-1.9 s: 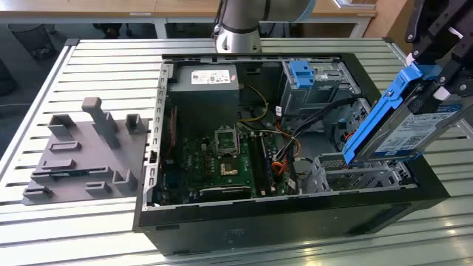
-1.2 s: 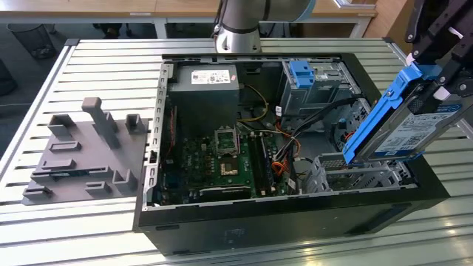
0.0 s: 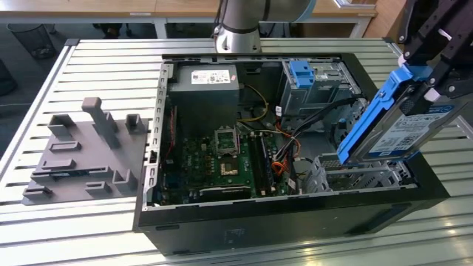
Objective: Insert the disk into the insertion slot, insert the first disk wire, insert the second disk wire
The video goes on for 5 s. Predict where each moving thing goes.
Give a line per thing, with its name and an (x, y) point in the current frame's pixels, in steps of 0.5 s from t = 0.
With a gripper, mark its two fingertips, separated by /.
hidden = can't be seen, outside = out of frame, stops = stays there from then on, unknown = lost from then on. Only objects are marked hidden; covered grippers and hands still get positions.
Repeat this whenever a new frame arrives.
hard disk in blue caddy: (406, 119) (405, 120) (403, 121) (400, 122) (398, 122) (396, 123) (394, 124) (392, 125) (389, 126) stops
gripper: (396, 91)/(410, 108) (394, 93)/(407, 111) (392, 94)/(405, 112) (390, 96)/(403, 113) (387, 97)/(400, 114) (385, 98)/(397, 115) (383, 99)/(395, 116) (381, 100)/(392, 116) (378, 100)/(389, 116) (377, 101)/(388, 117) (375, 102)/(386, 118)

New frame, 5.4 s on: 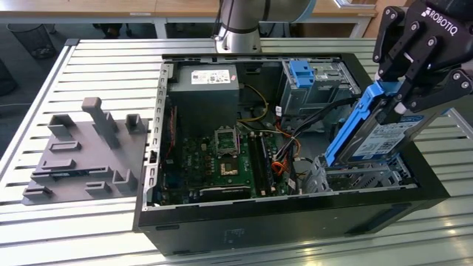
hard disk in blue caddy: (385, 127) (384, 128) (382, 129) (381, 129) (380, 130) (380, 131) (378, 132) (377, 134) (375, 136) (374, 138) (372, 139)
gripper: (374, 103)/(385, 119) (373, 104)/(383, 120) (371, 105)/(381, 121) (370, 106)/(381, 122) (369, 107)/(379, 123) (368, 108)/(378, 124) (367, 110)/(376, 125) (365, 112)/(375, 128) (364, 114)/(373, 130) (362, 116)/(371, 131) (361, 118)/(370, 133)

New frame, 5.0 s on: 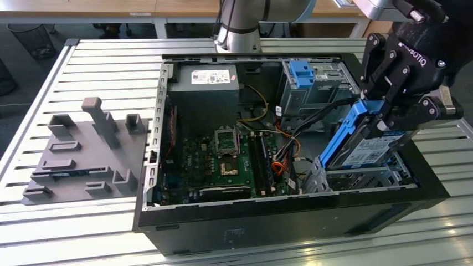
hard disk in blue caddy: (372, 139) (370, 141) (369, 142) (367, 144) (366, 146) (365, 147) (364, 148) (363, 150) (361, 152) (360, 153) (358, 155)
gripper: (361, 118)/(370, 133) (359, 119)/(368, 135) (358, 121)/(367, 137) (357, 123)/(365, 139) (356, 125)/(364, 140) (355, 127)/(363, 142) (353, 129)/(361, 144) (352, 131)/(360, 146) (351, 133)/(358, 148) (349, 135)/(357, 150) (348, 137)/(356, 152)

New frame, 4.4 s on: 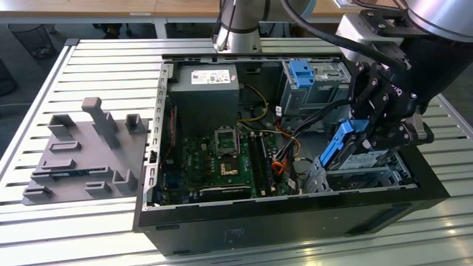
hard disk in blue caddy: (360, 153) (359, 155) (357, 157) (356, 158) (355, 160) (354, 161) (349, 168) (342, 177) stops
gripper: (350, 134)/(357, 149) (348, 136)/(356, 151) (347, 138)/(354, 153) (346, 141)/(353, 155) (344, 143)/(351, 157) (343, 144)/(350, 159) (343, 145)/(349, 160) (342, 144)/(350, 161) (341, 144)/(349, 163) (343, 151)/(346, 159) (344, 155)/(344, 155)

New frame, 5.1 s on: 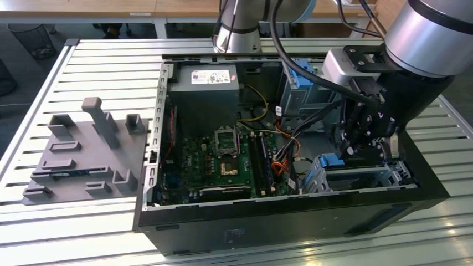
gripper: (344, 155)/(344, 155) (343, 155)/(343, 155) (343, 155)/(343, 155) (344, 155)/(344, 155) (345, 155)/(346, 155) (349, 154)/(349, 155) (352, 154)/(352, 154) (353, 152)/(353, 152) (356, 148)/(356, 149) (356, 146)/(357, 147) (359, 145)/(360, 146)

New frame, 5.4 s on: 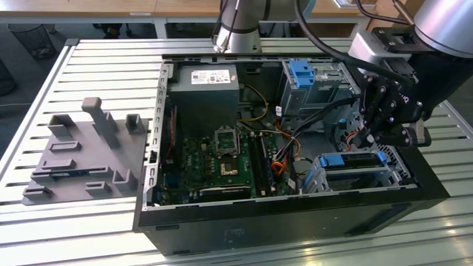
gripper: (362, 143)/(362, 144) (364, 141)/(364, 141) (365, 138)/(366, 138) (366, 136)/(366, 137) (365, 134)/(367, 138) (364, 130)/(367, 138) stops

